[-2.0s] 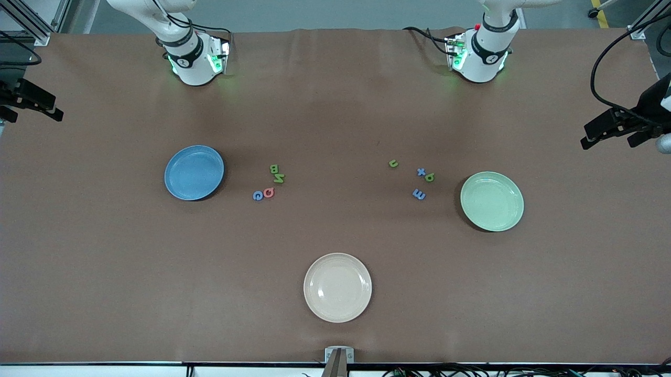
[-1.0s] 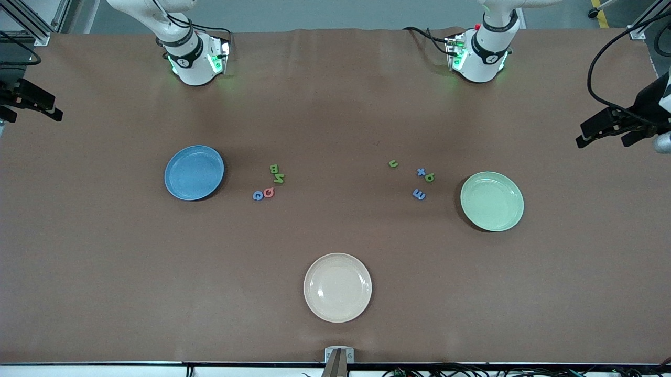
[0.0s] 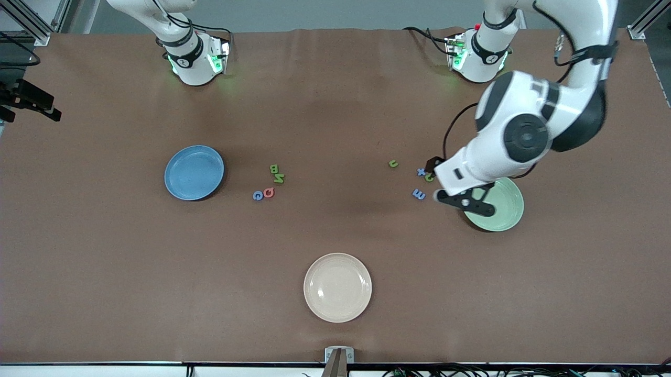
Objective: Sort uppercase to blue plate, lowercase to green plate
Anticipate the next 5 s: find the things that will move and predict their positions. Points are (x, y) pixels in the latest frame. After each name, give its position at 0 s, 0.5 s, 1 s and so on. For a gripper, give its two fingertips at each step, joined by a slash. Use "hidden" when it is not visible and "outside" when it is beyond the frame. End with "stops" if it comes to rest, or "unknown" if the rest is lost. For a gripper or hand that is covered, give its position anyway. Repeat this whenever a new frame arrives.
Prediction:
robot's left gripper: (433, 175)/(466, 185) (405, 175)/(433, 188) (403, 186)/(429, 199) (410, 189)/(435, 202) (413, 188)/(433, 200) (410, 191)/(429, 203) (409, 191)/(425, 200) (411, 192)/(423, 199) (413, 193)/(423, 198) (432, 180)/(442, 187) (474, 180)/(484, 187)
robot's right gripper: (16, 119)/(59, 118) (9, 118)/(54, 117) (3, 129)/(46, 130) (22, 156)/(62, 158) (34, 165)/(72, 167) (42, 164)/(77, 172) (75, 171)/(105, 184) (105, 181)/(132, 196) (152, 184)/(174, 202) (198, 177)/(214, 197) (225, 178)/(237, 200)

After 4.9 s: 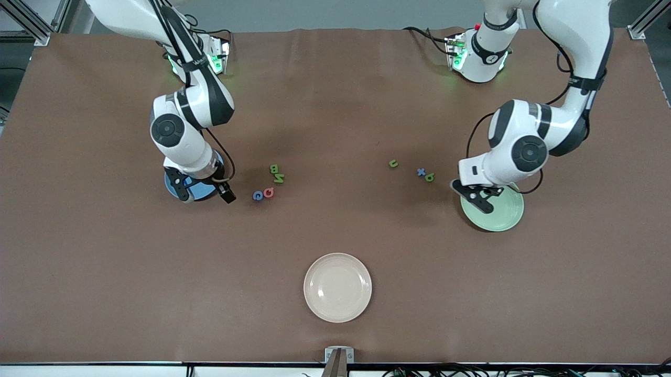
robot's left gripper: (464, 179)/(474, 187) (491, 182)/(502, 189) (487, 190)/(498, 195) (487, 191)/(497, 196) (488, 189)/(499, 194) (483, 188)/(508, 199) (462, 191)/(490, 194) (444, 196)/(466, 181) (433, 195)/(444, 171) (424, 185)/(433, 163) (425, 185)/(432, 166)
robot's right gripper: (220, 176)/(233, 198) (233, 181)/(244, 203) (243, 186)/(253, 207) (248, 191)/(257, 211) (251, 191)/(259, 210) (253, 191)/(260, 208) (255, 192)/(261, 205) (256, 194)/(260, 203) (248, 187)/(253, 195) (223, 177)/(229, 185) (197, 163)/(204, 171)

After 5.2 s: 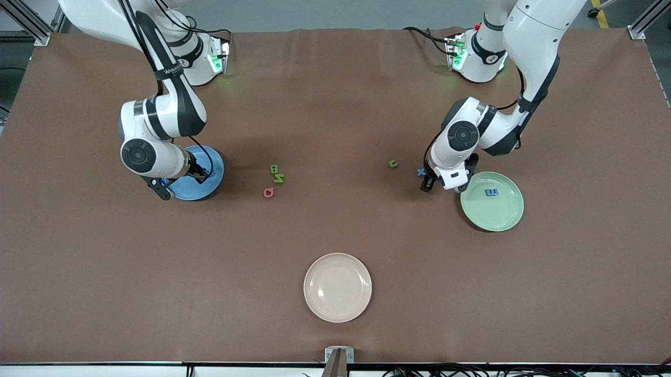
robot's left gripper: (424, 186)/(432, 167) (424, 186)/(430, 172) (426, 182)/(429, 177) (429, 189)/(434, 174) (438, 197)/(445, 177) (440, 197)/(447, 178) (439, 197)/(445, 179) (440, 197)/(444, 185) (443, 196)/(445, 190) (457, 198)/(460, 191) (486, 200)/(491, 195)
robot's right gripper: (194, 161)/(203, 171) (201, 162)/(219, 183) (239, 170)/(258, 188) (251, 178)/(270, 195) (256, 183)/(274, 199) (261, 187)/(276, 200) (264, 190)/(275, 199) (265, 192)/(273, 198) (243, 181)/(251, 187) (208, 169)/(217, 174) (178, 162)/(187, 166)

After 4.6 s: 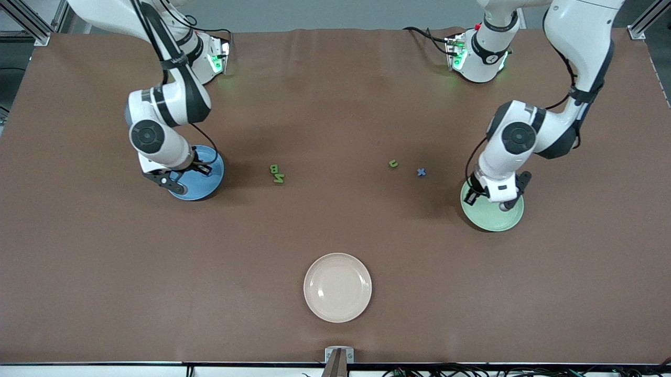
robot's left gripper: (467, 200)/(471, 193) (483, 197)/(489, 192) (475, 193)/(482, 187) (463, 196)/(483, 181) (427, 189)/(451, 178) (410, 179)/(435, 174) (411, 175)/(432, 171) (415, 174)/(428, 172) (417, 174)/(424, 173) (432, 181)/(440, 181) (472, 193)/(481, 194)
robot's right gripper: (195, 165)/(205, 170) (179, 162)/(188, 166) (176, 161)/(189, 168) (169, 158)/(192, 170) (197, 161)/(220, 174) (234, 159)/(256, 172) (257, 158)/(283, 162) (262, 159)/(288, 161) stops

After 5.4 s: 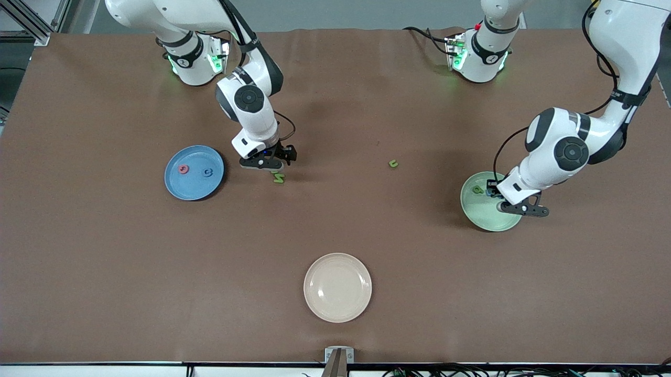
robot's left gripper: (493, 195)/(502, 196) (501, 199)/(509, 201) (500, 201)/(508, 202) (502, 203)/(509, 205) (499, 206)/(512, 208) (484, 206)/(511, 209) (439, 200)/(466, 195) (405, 188)/(427, 173) (388, 178)/(409, 163) (389, 171)/(406, 160) (386, 168)/(403, 158)
robot's right gripper: (263, 161)/(289, 163) (263, 163)/(288, 163) (264, 165)/(285, 164) (265, 169)/(285, 166) (266, 171)/(279, 170) (262, 175)/(272, 174) (238, 170)/(248, 169) (202, 164)/(213, 163) (177, 164)/(198, 163) (192, 165)/(220, 165) (235, 163)/(261, 168)

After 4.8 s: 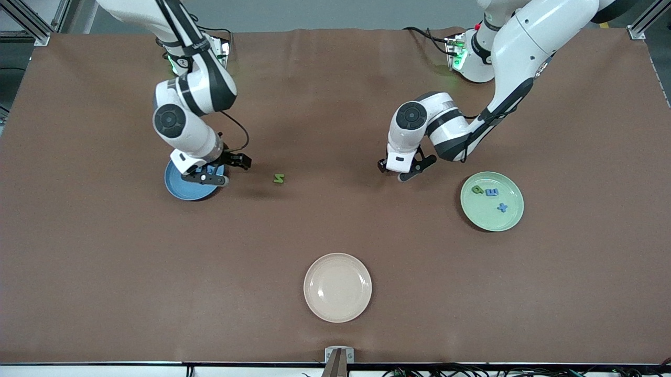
green letter N: (279, 178) (279, 178) (279, 178) (279, 178) (279, 178) (276, 178) (270, 179) hidden hidden hidden (191, 173)
robot's left gripper: (387, 169)/(404, 158) (386, 167)/(401, 158) (389, 166)/(396, 162) (395, 174)/(401, 170) (434, 196)/(441, 193) (474, 210)/(482, 207) (485, 212)/(493, 210) (485, 212)/(494, 211) (483, 216)/(505, 211) (492, 222)/(520, 216) (518, 216)/(550, 211)
robot's right gripper: (220, 164)/(247, 167) (246, 166)/(271, 171) (263, 168)/(288, 173) (268, 172)/(292, 177) (270, 174)/(289, 178) (275, 177)/(284, 178) (260, 175)/(270, 177) (213, 164)/(223, 165) (190, 161)/(200, 163) (185, 164)/(196, 166) (175, 165)/(201, 168)

